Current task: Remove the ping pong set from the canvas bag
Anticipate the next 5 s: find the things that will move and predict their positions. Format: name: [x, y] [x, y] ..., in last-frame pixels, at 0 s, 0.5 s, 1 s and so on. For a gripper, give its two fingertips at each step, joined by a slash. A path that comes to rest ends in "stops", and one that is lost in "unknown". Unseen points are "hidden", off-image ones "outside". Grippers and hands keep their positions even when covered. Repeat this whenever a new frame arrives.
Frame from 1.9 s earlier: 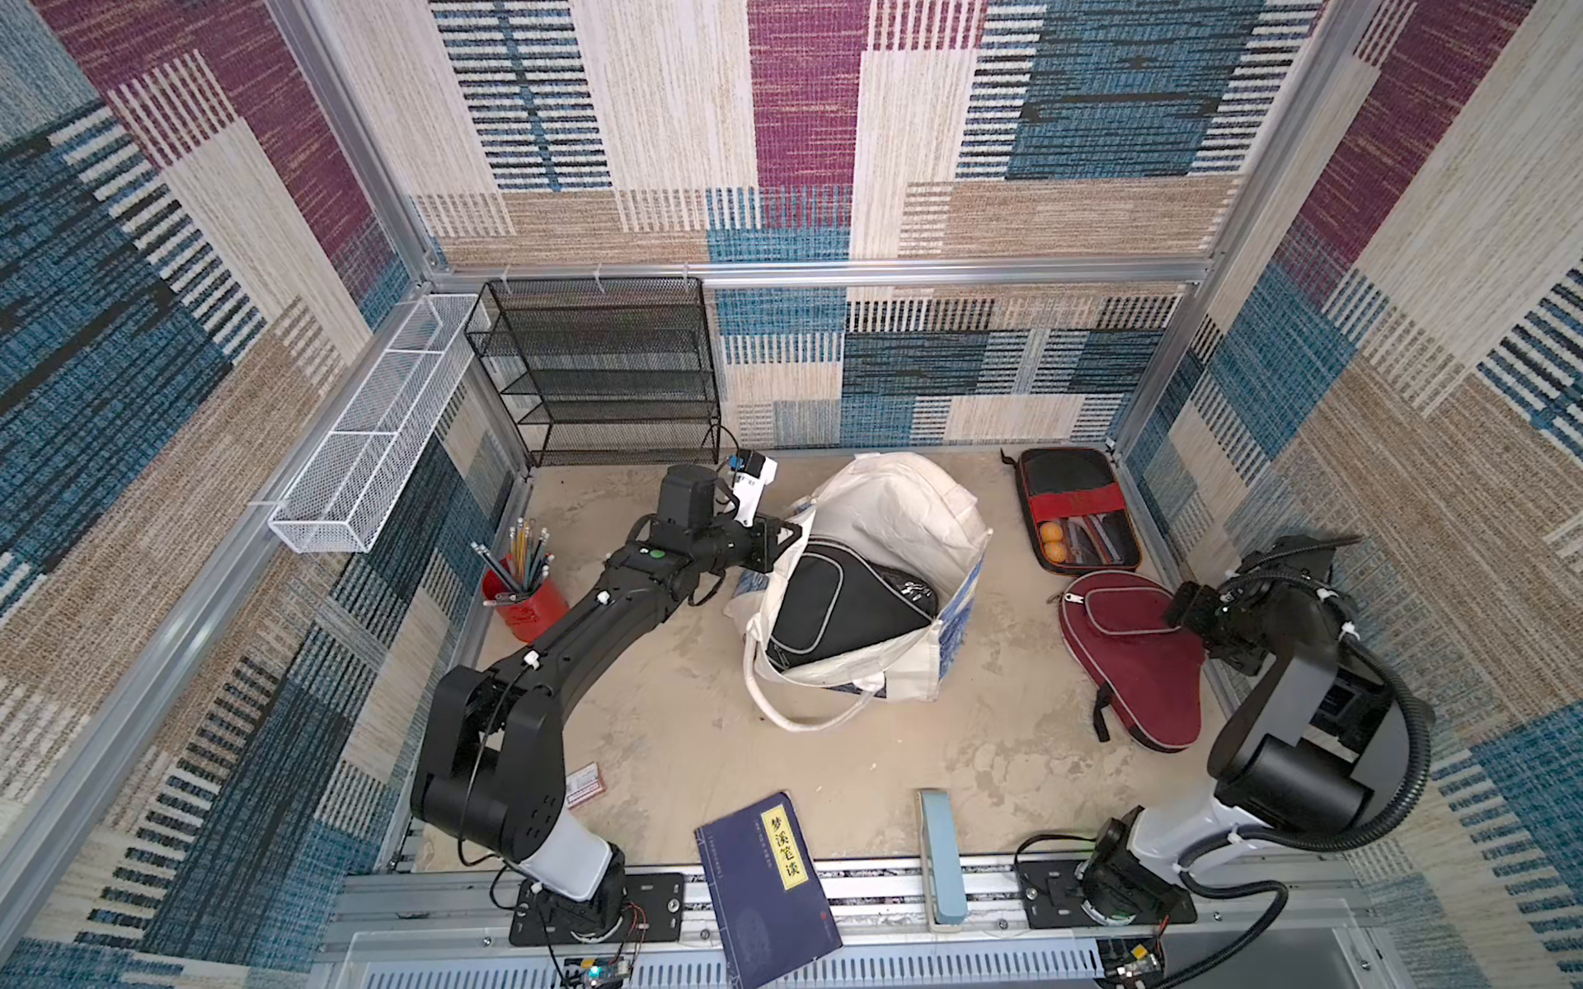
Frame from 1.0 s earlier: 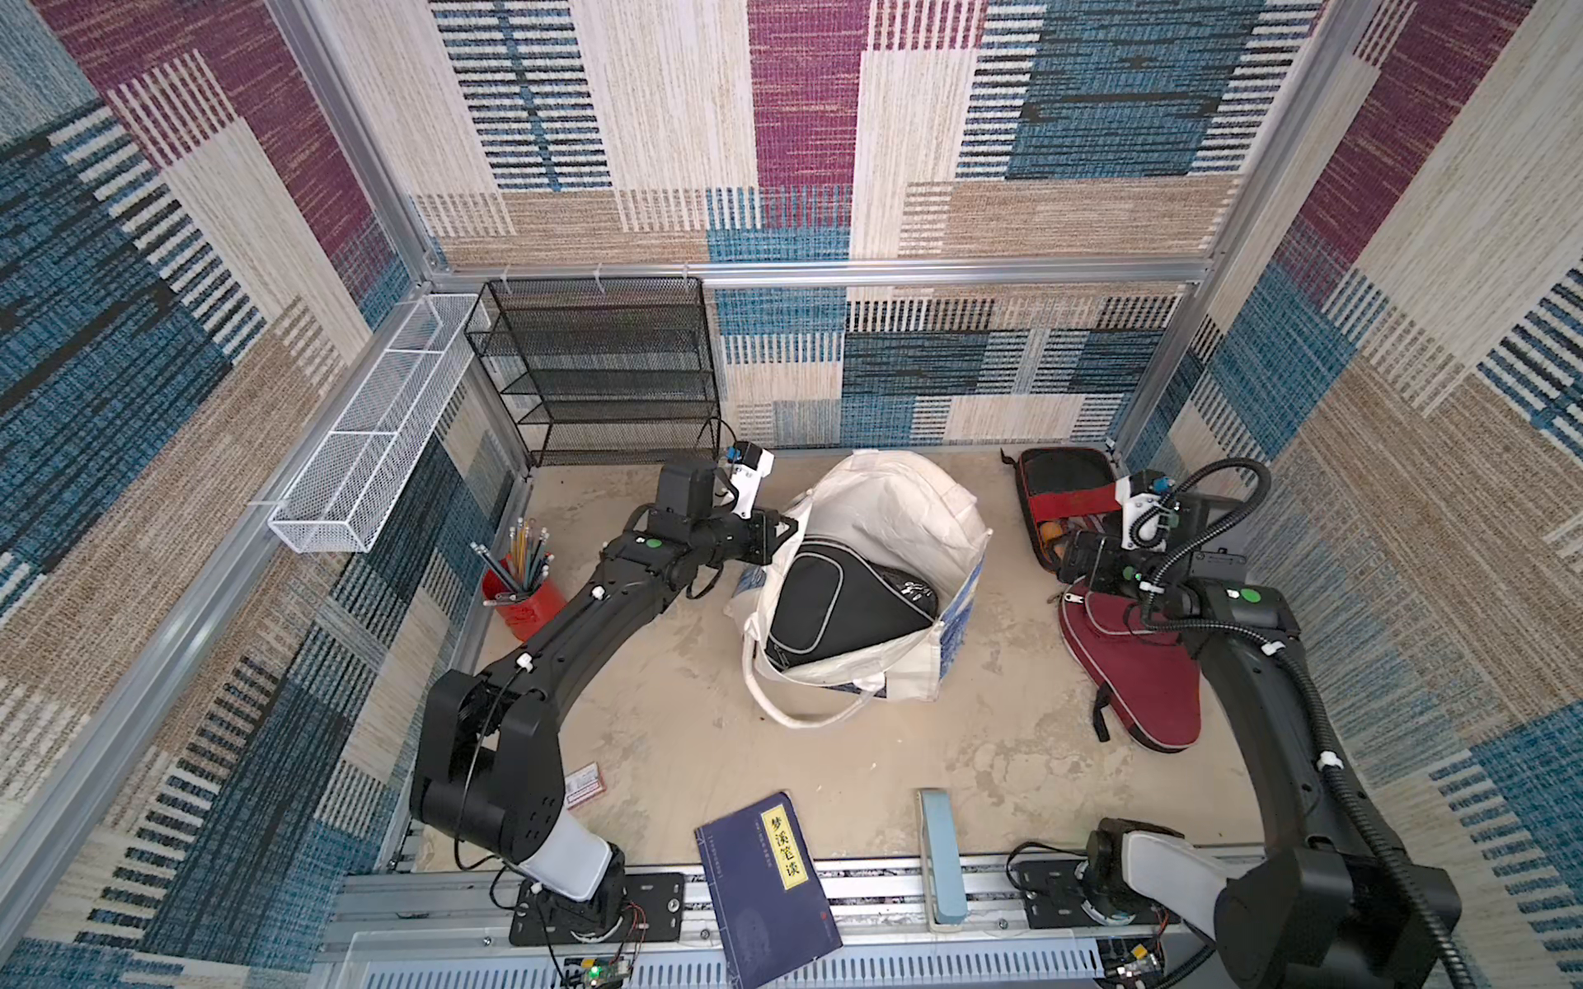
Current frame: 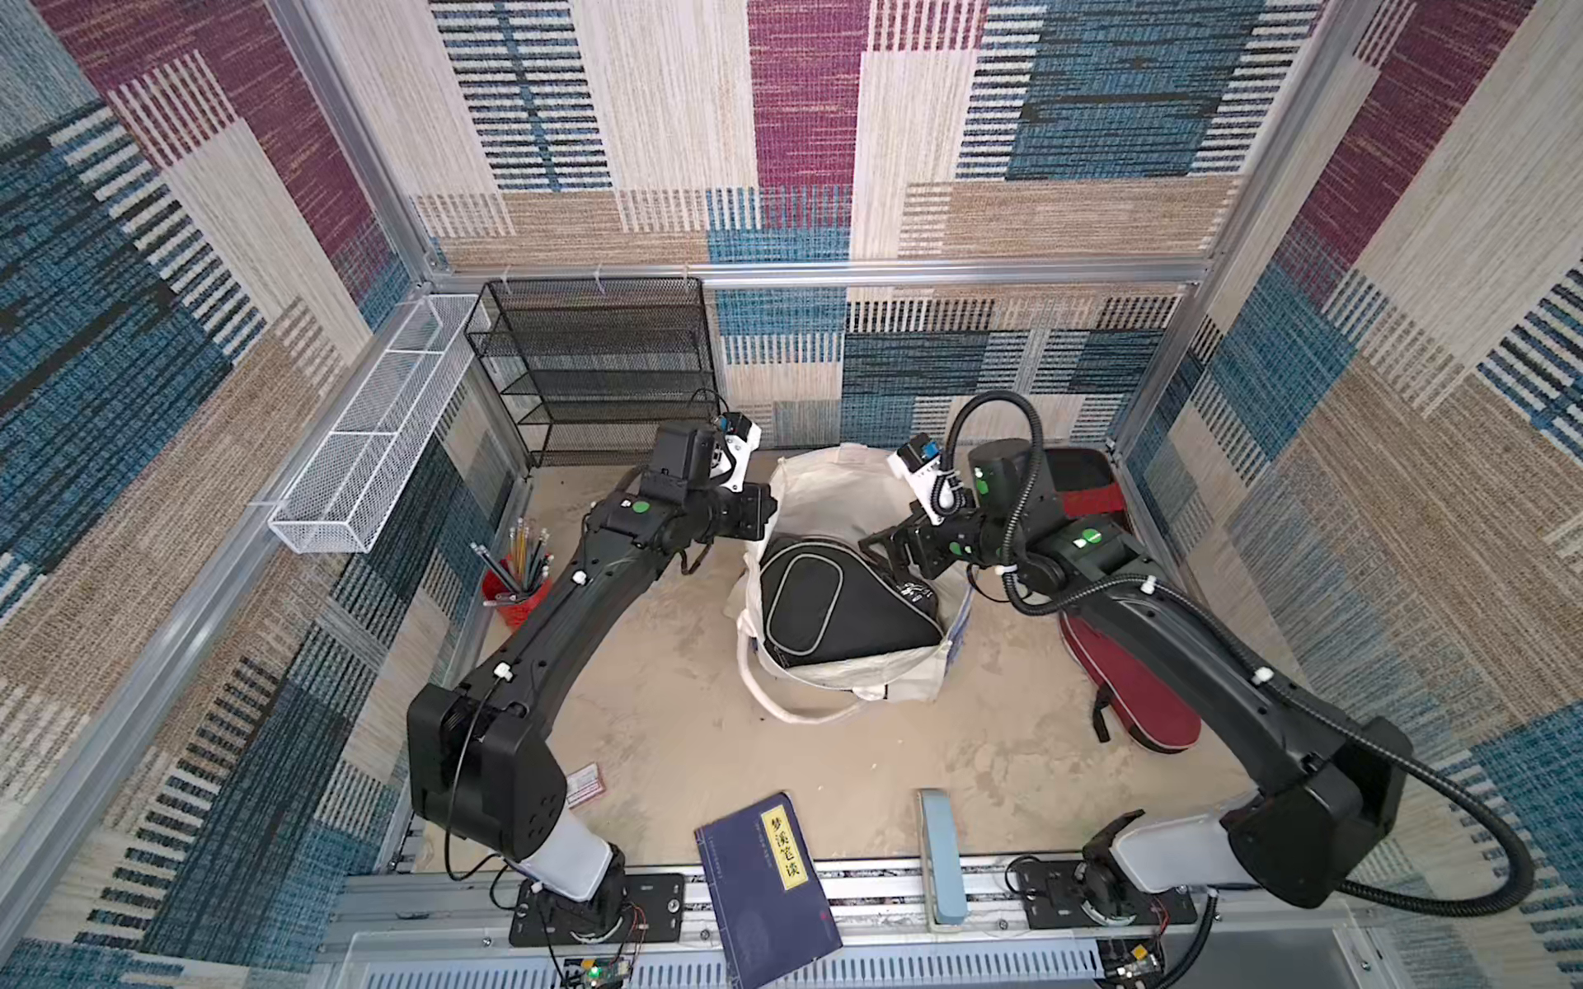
black paddle case with white piping: [841, 606] [839, 606] [839, 606] [839, 600] [840, 603] [841, 606] [842, 606] [846, 600] [858, 571] [871, 542] [883, 541]
robot's left gripper: [772, 504]/[774, 505] [768, 517]/[770, 517] [770, 521]/[772, 521] [775, 522]/[776, 523] [775, 515]/[776, 515] [771, 506]/[773, 506] [779, 516]/[781, 516] [785, 518]/[786, 519] [784, 519]/[786, 519] [770, 507]/[772, 508] [800, 532]/[802, 533]
robot's right gripper: [860, 546]/[909, 509] [823, 588]/[864, 554] [813, 592]/[852, 562] [816, 590]/[850, 564] [836, 600]/[872, 570] [831, 560]/[873, 528] [825, 587]/[863, 559] [830, 605]/[850, 585] [840, 588]/[842, 585] [873, 512]/[877, 509] [881, 519]/[885, 515]

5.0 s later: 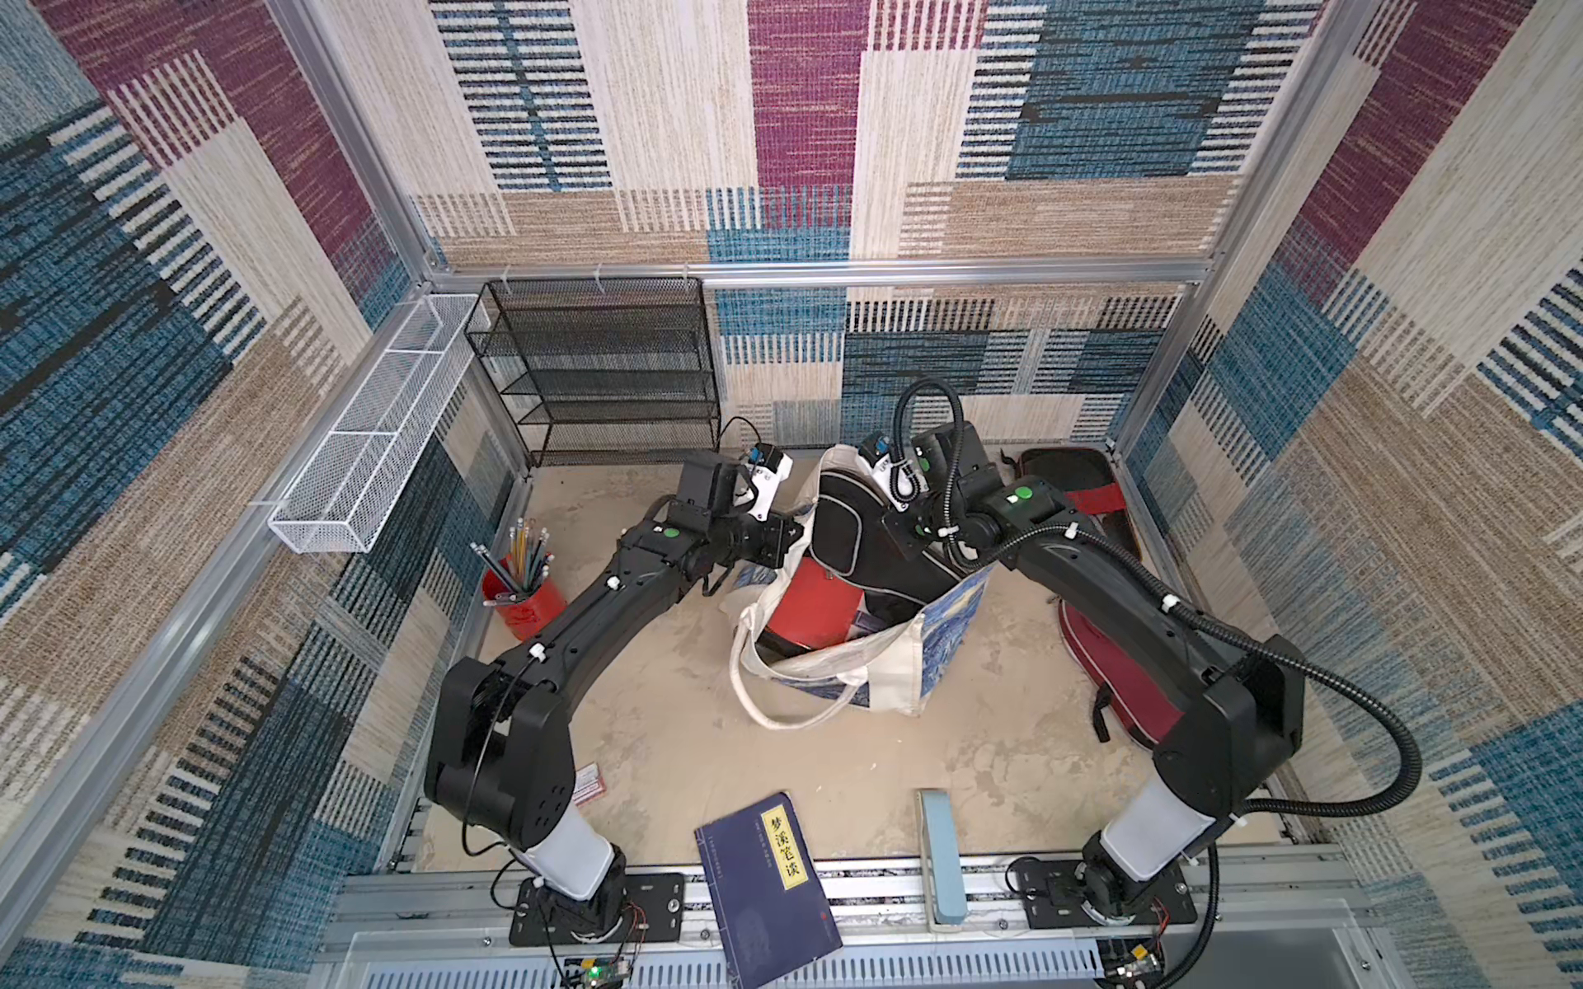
black paddle case with white piping: [883, 541] [880, 544] [883, 527] [925, 447] [1019, 446] [1003, 494] [983, 504] [981, 511] [983, 503] stops
robot's left gripper: [800, 532]/[802, 533] [805, 535]/[807, 535] [797, 527]/[799, 528] [772, 525]/[774, 526] [765, 530]/[767, 531] [766, 532]/[768, 533] [768, 532]/[770, 532] stops
robot's right gripper: [881, 519]/[885, 515] [863, 533]/[896, 506] [868, 524]/[877, 517] [916, 414]/[929, 405] [1034, 425]/[1052, 421] [1012, 477]/[1025, 476] [990, 491]/[996, 493] [989, 497]/[993, 501] [990, 491]/[995, 495] [993, 476]/[1006, 484] [975, 484]/[991, 492]

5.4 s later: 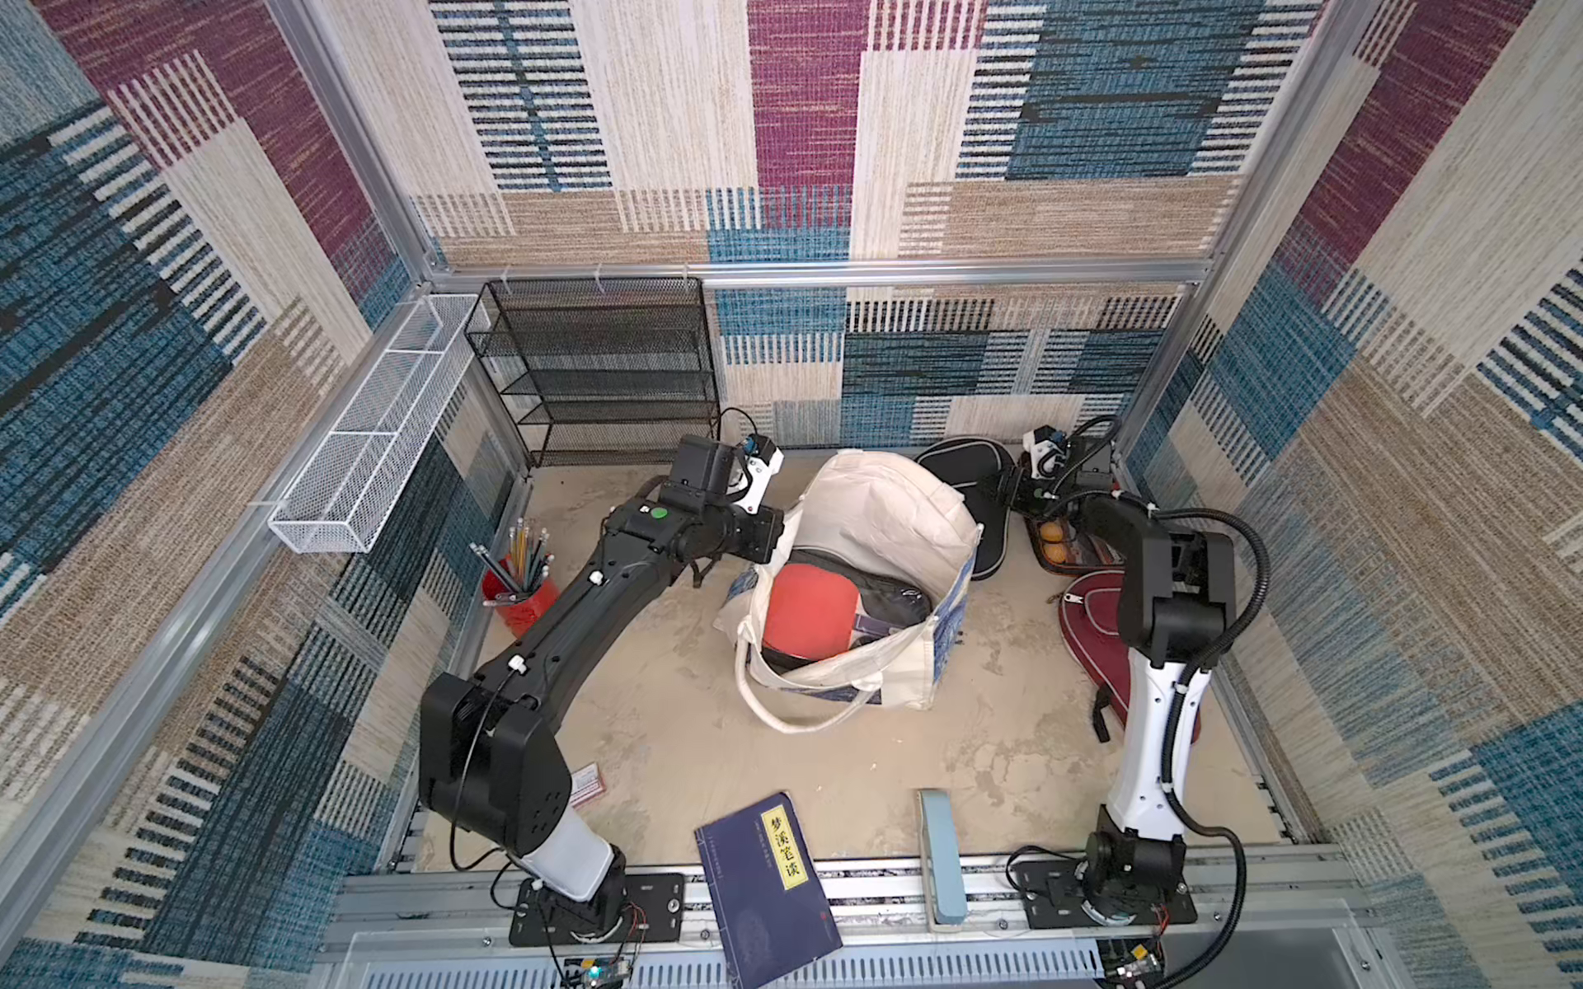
white canvas tote bag: [853, 584] [853, 584] [850, 591] [846, 601] [831, 608] [826, 611] [828, 620] [829, 630] [823, 620] stops
red ping pong paddles in clear case: [841, 613] [841, 613] [835, 621] [829, 630] [824, 643] stops
robot's left gripper: [778, 529]/[780, 529] [778, 530]/[780, 530] [775, 526]/[776, 527] [741, 541]/[743, 542] [727, 556]/[738, 560] [731, 511]/[769, 523] [740, 519]/[744, 520] [749, 533]/[752, 535] [768, 536]/[770, 537] stops
robot's right gripper: [979, 482]/[1000, 491] [992, 473]/[1021, 482] [995, 479]/[1039, 488] [949, 483]/[999, 473] [848, 536]/[892, 494] [808, 587]/[845, 540] [791, 607]/[823, 559] [797, 627]/[831, 581] [782, 612]/[806, 565] [768, 634]/[778, 603] [790, 621]/[791, 619]

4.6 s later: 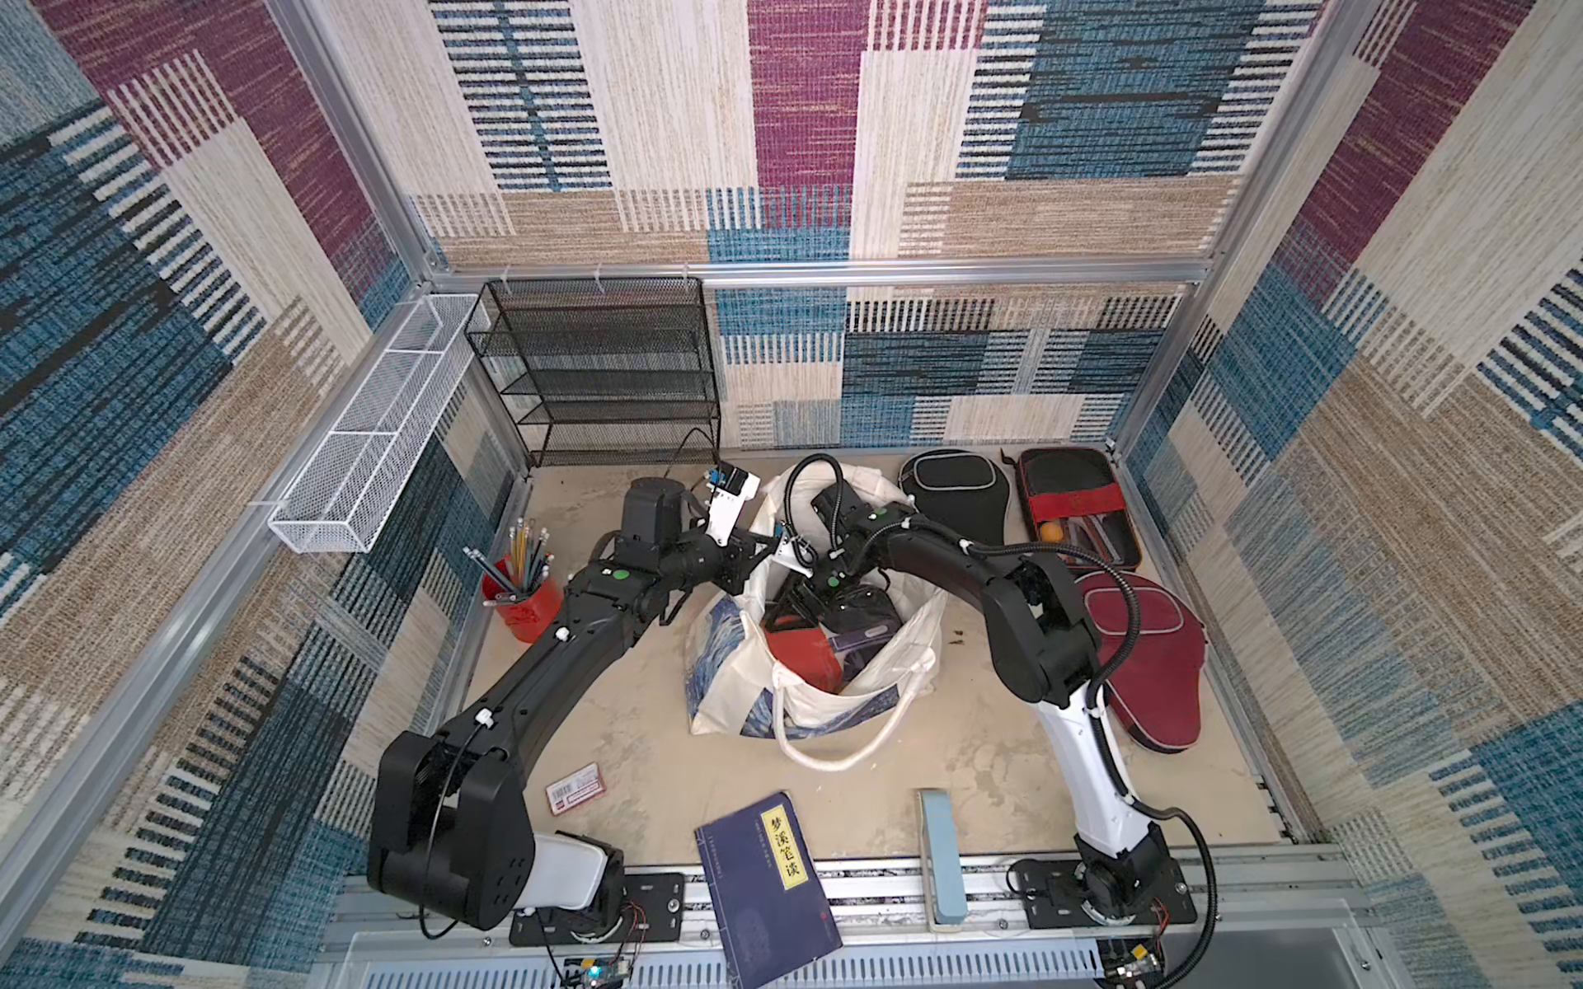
red ping pong paddles in clear case: [826, 643] [829, 655] [831, 632] [834, 608] [843, 579] [848, 601] stops
robot's left gripper: [774, 541]/[776, 543] [767, 534]/[769, 535] [756, 521]/[758, 522] [759, 512]/[762, 513] [762, 515]/[765, 516] [773, 525]/[775, 526] stops
robot's right gripper: [770, 633]/[777, 612] [796, 612]/[797, 609] [809, 571]/[811, 568] [821, 547]/[823, 544] [827, 523]/[830, 519] [826, 537]/[846, 508] [841, 567]/[871, 522] [831, 565]/[860, 525] [833, 569]/[862, 528] [820, 571]/[845, 530] [813, 576]/[836, 536]

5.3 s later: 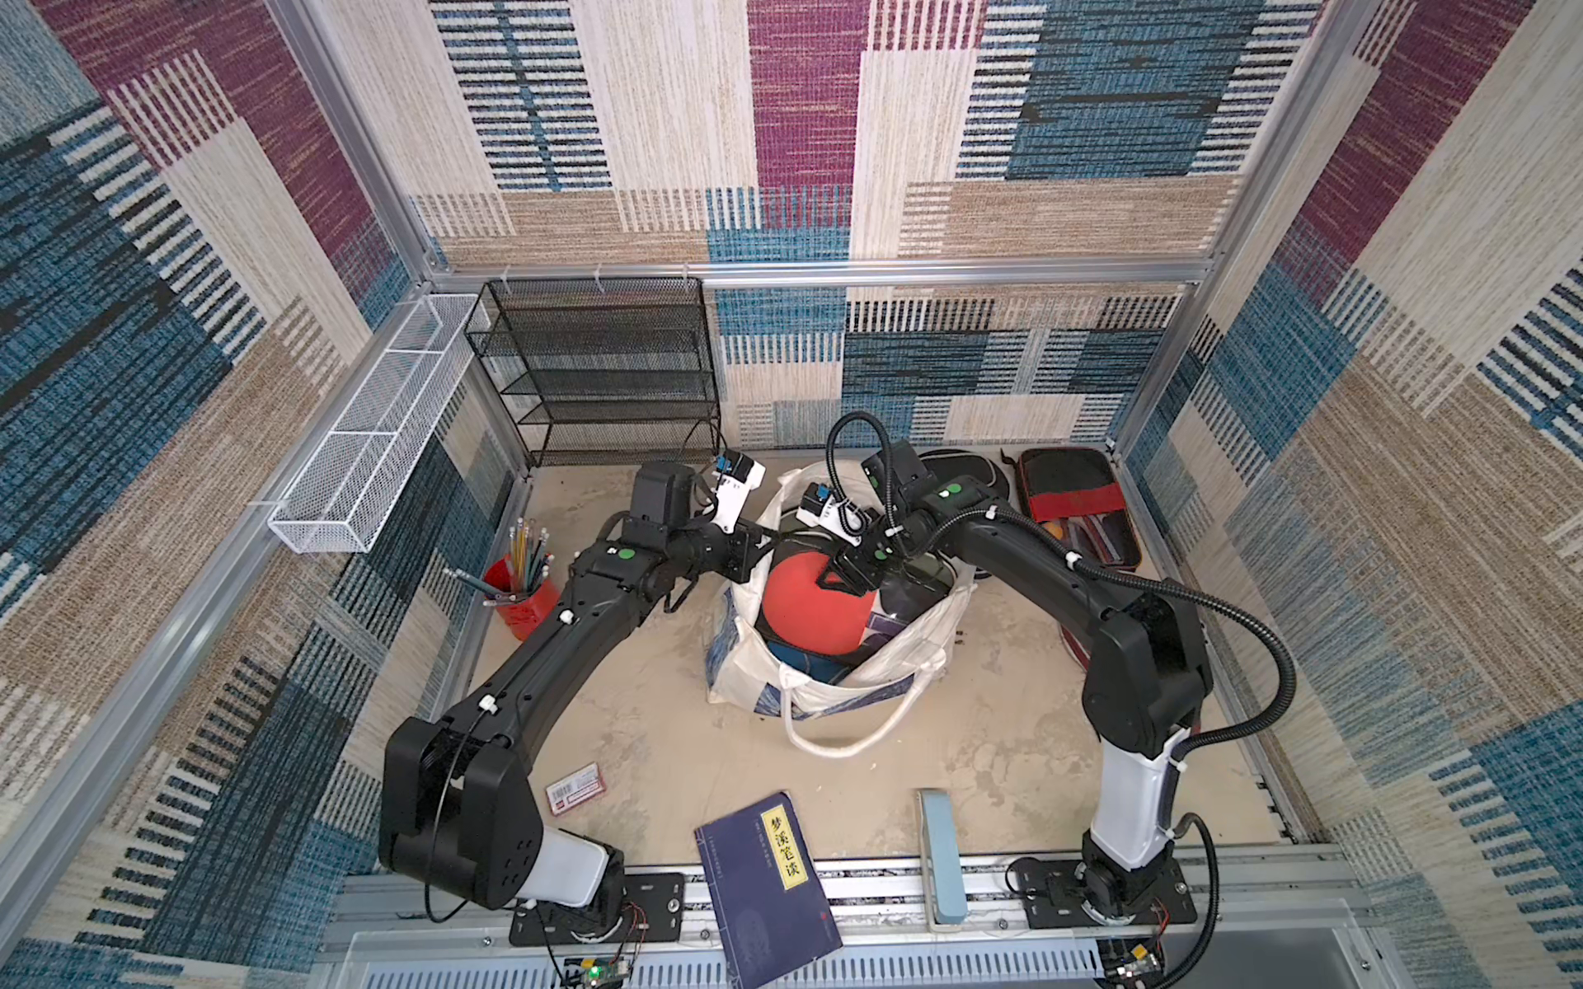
red ping pong paddles in clear case: [848, 601] [848, 607] [848, 614] [848, 616] [848, 616] [852, 609] [863, 546] [849, 480] [825, 466] [796, 464] [740, 424]
robot's left gripper: [777, 538]/[779, 539] [776, 538]/[779, 539] [771, 544]/[773, 545] [773, 543]/[775, 544] [773, 543]/[776, 544] [773, 543]/[775, 544] [747, 523]/[762, 529] [723, 486]/[772, 508] [761, 463]/[783, 477] [769, 431]/[770, 437] [683, 352]/[696, 357]
robot's right gripper: [819, 586]/[834, 559] [824, 594]/[828, 586] [836, 587]/[840, 579] [840, 586]/[856, 560] [849, 597]/[862, 576] [845, 594]/[848, 588] [862, 534]/[867, 527] [864, 448]/[870, 441] [850, 454]/[853, 449] [849, 437]/[855, 421] [868, 460]/[900, 423]

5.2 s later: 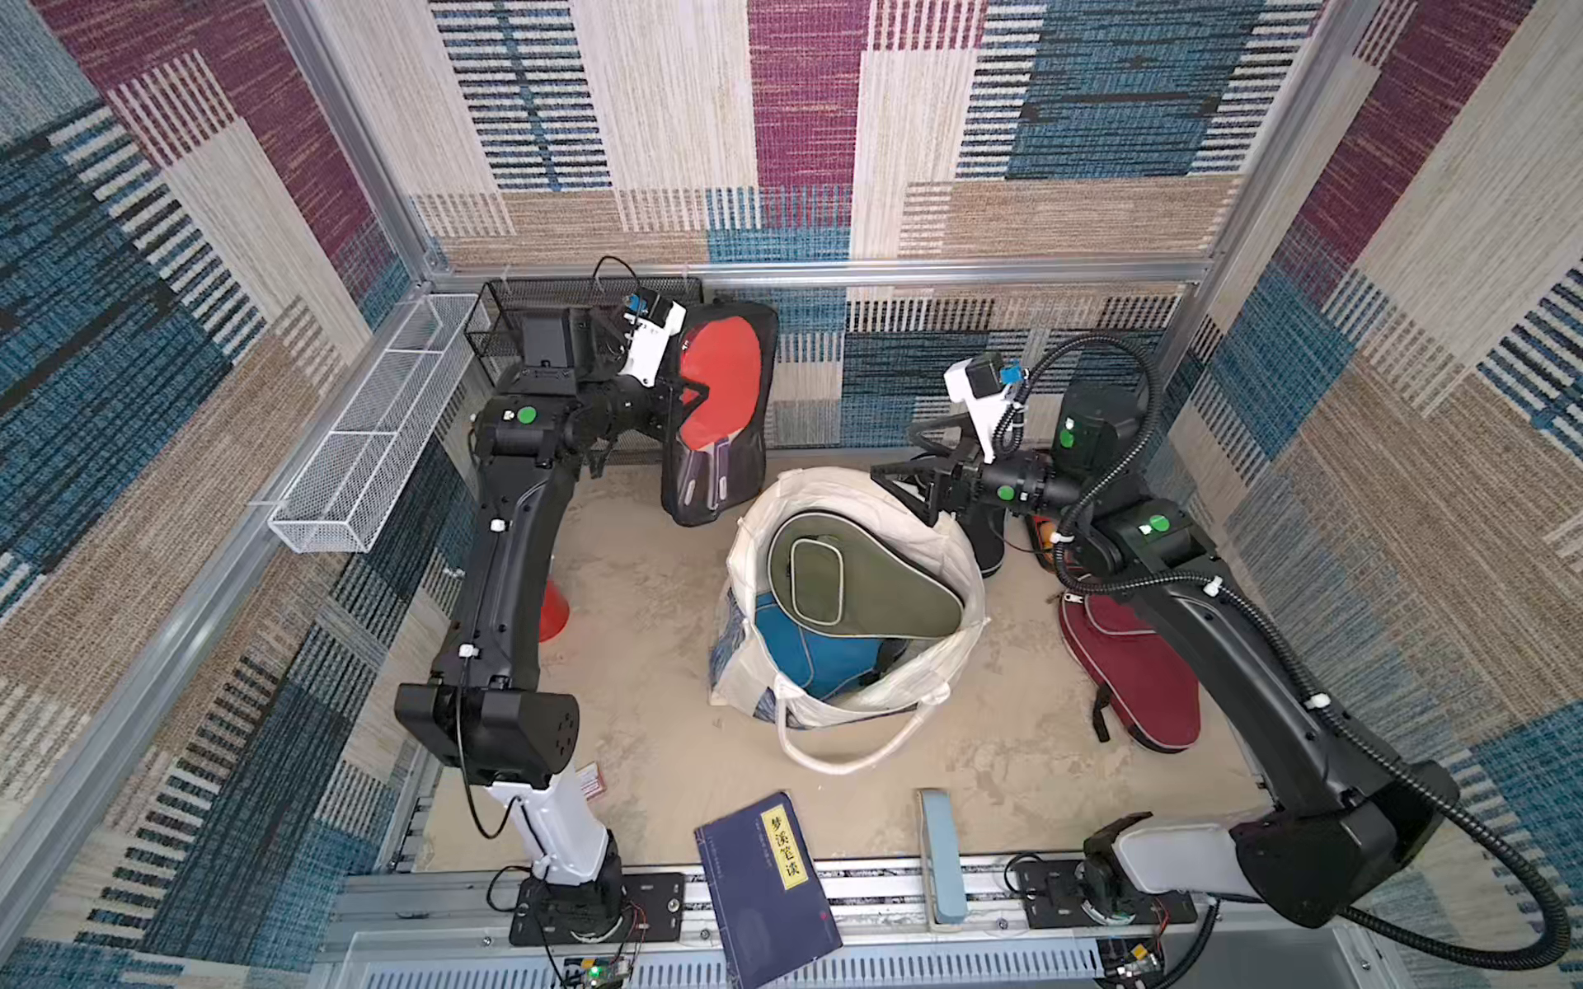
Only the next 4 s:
white canvas tote bag: [851, 606] [851, 606] [857, 614] [863, 624] stops
red ping pong paddles in clear case: [717, 408] [756, 455] [788, 483] [808, 495] [826, 504] [842, 507] [858, 511] stops
olive green paddle case: [858, 581] [858, 581] [864, 593] [871, 605] [878, 616] stops
robot's left gripper: [694, 387]/[705, 391] [735, 440]/[744, 443] [774, 461]/[782, 461] [794, 494]/[801, 492] [813, 502]/[820, 499] [829, 506]/[835, 502] [845, 511]/[851, 507] [855, 512]/[861, 509] [792, 481]/[835, 478]
robot's right gripper: [872, 471]/[905, 433] [875, 484]/[908, 447] [879, 507]/[911, 471] [884, 528]/[915, 490] [881, 527]/[910, 492] [882, 526]/[912, 491] [889, 526]/[919, 491] stops

